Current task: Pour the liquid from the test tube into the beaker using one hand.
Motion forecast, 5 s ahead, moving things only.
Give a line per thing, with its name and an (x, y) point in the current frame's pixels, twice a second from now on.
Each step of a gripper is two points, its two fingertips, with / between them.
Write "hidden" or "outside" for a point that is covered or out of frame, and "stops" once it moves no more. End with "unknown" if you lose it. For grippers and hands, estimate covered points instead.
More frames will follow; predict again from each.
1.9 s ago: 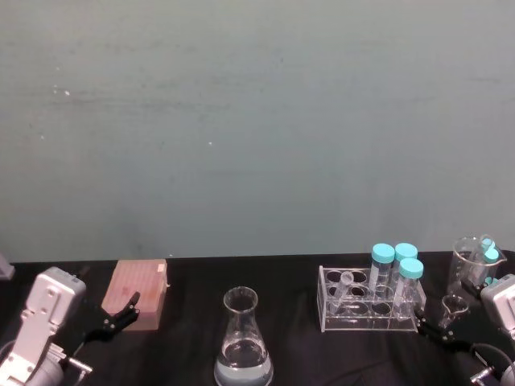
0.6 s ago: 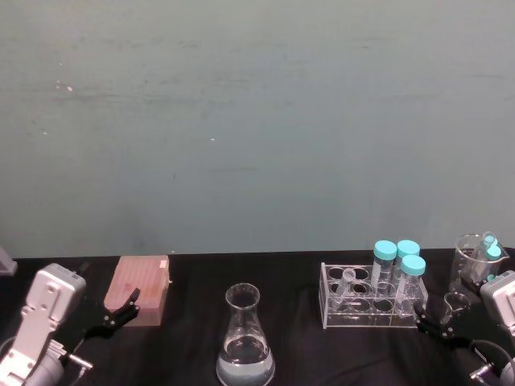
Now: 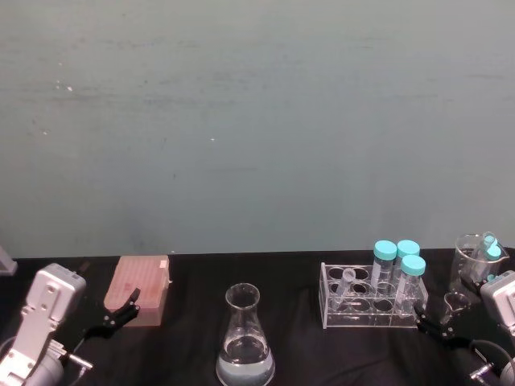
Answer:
right gripper: (416, 304)/(463, 277) (410, 302)/(457, 275) (402, 299)/(448, 269) (388, 292)/(431, 261) (371, 289)/(412, 258) (359, 288)/(398, 258) (351, 287)/(388, 258) (344, 288)/(379, 258) (336, 289)/(371, 259) (330, 292)/(365, 261) (330, 292)/(364, 260)

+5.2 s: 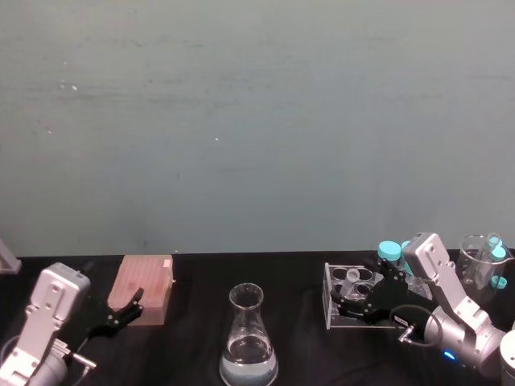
clear uncapped test tube: (343, 291) (343, 291) (343, 291) (343, 291) (343, 292) (344, 293) (343, 287) (342, 279) (340, 269) (336, 253) (332, 238)
right gripper: (332, 291)/(365, 260) (327, 291)/(361, 260) (326, 290)/(360, 260) (327, 290)/(359, 262) (332, 288)/(356, 268) (336, 287)/(353, 275) (335, 280)/(351, 270) (333, 273)/(349, 263) (330, 262)/(345, 252) (324, 246)/(339, 235) (318, 229)/(332, 219)

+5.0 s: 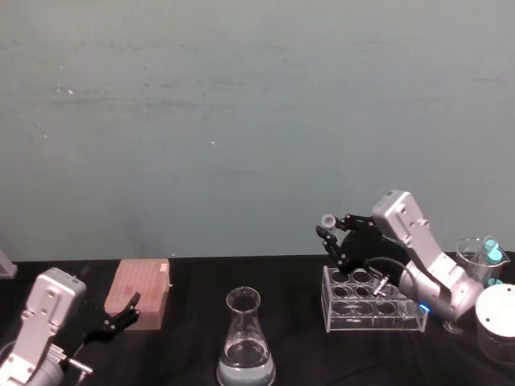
clear uncapped test tube: (332, 238) (319, 232) (306, 237) (292, 246) (286, 255) (281, 258) (277, 258) (274, 258) stops
right gripper: (318, 229)/(332, 219) (302, 224)/(314, 212) (285, 231)/(296, 218) (268, 242)/(278, 228) (261, 253)/(269, 238) (258, 260)/(263, 244) (254, 264)/(258, 247) (253, 265)/(255, 250) (253, 267)/(252, 252) stops

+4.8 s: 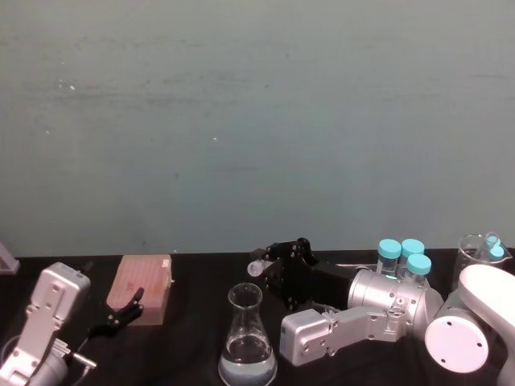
clear uncapped test tube: (272, 257) (271, 255) (271, 254) (266, 255) (262, 256) (260, 255) (257, 255) (257, 256) stops
right gripper: (256, 267)/(253, 254) (257, 266)/(253, 253) (257, 266)/(253, 253) (254, 267)/(249, 255) (252, 268)/(245, 256) (251, 267)/(243, 256) (249, 267)/(241, 257) (250, 268)/(240, 260) stops

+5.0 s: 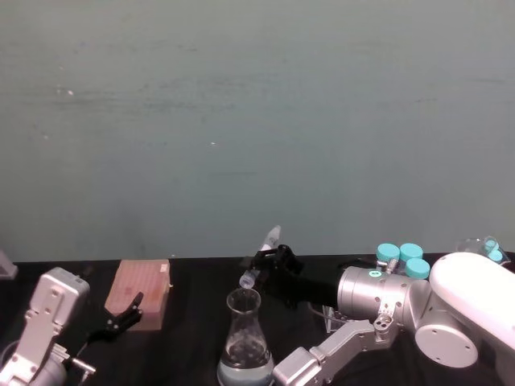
clear uncapped test tube: (261, 257) (267, 253) (281, 239) (299, 227) (311, 228) (324, 230) (337, 232) (344, 236) (344, 242) (344, 249) (343, 253)
right gripper: (254, 269)/(244, 261) (259, 265)/(250, 255) (265, 252)/(261, 236) (278, 226)/(285, 210) (291, 220)/(306, 206) (306, 221)/(321, 209) (320, 222)/(337, 213) (329, 224)/(346, 217) (330, 231)/(347, 224) (332, 238)/(348, 232) (330, 242)/(348, 236)

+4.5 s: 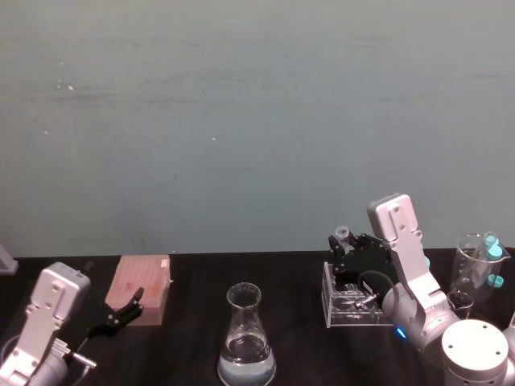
clear uncapped test tube: (344, 249) (343, 253) (342, 257) (341, 262) (340, 271) (339, 279) (339, 284) stops
right gripper: (332, 238)/(348, 232) (330, 242)/(348, 236) (329, 246)/(347, 240) (328, 249)/(346, 244) (326, 251)/(345, 243) (323, 254)/(345, 243) (320, 256)/(347, 241) (314, 257)/(355, 236) (314, 256)/(358, 233) stops

